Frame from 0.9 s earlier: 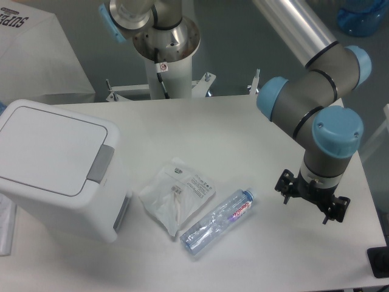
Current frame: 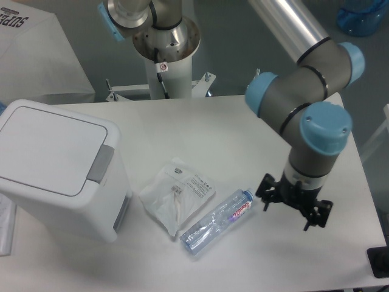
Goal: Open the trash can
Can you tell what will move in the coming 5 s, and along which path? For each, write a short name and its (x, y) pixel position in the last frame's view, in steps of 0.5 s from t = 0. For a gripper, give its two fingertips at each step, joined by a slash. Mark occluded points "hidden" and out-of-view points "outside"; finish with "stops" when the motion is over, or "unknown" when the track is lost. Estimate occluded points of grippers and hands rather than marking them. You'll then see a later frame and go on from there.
white trash can lid: (50, 150) (50, 150) (50, 150) (50, 150) (50, 150) (50, 150) (18, 123) (8, 120) (7, 123) stops
gripper: (307, 225)/(270, 207) (267, 235)/(230, 220) (230, 242)/(191, 228) (179, 210)/(139, 188) (148, 189)/(108, 165) (144, 190)/(105, 166) (146, 193)/(107, 169) (154, 193)/(112, 172) (241, 214)/(200, 199) (324, 230)/(282, 218) (337, 221)/(300, 201)

